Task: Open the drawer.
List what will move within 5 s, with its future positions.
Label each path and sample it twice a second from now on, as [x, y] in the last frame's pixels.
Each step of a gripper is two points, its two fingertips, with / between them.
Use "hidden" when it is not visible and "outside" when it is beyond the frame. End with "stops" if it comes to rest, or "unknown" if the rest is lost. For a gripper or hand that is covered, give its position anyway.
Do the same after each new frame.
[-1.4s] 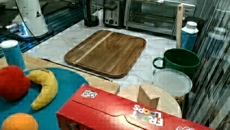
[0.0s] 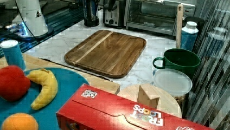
wooden drawer with black handle: [52, 93] [52, 93] [52, 93] [52, 93] [52, 93] [52, 93] [52, 93] [52, 93] [52, 93] [62, 83] [72, 74]
black robot gripper: [92, 19]/[108, 14] [88, 31]/[102, 25] [82, 41]/[97, 34] [77, 50]/[92, 42] [75, 59]/[90, 51] [73, 67]/[89, 60] [72, 75]/[88, 70] [69, 74]/[87, 69] [69, 73]/[89, 67] [80, 66]/[97, 60] [91, 59]/[106, 54]

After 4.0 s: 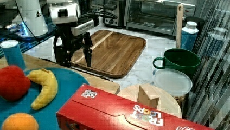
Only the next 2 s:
wooden drawer with black handle: [52, 93] [62, 83] [72, 74] [82, 64] [84, 62]
black robot gripper: [69, 73]/[89, 67] [80, 66]/[97, 60] [91, 59]/[106, 54] [102, 51]/[114, 48] [105, 50]/[116, 46]

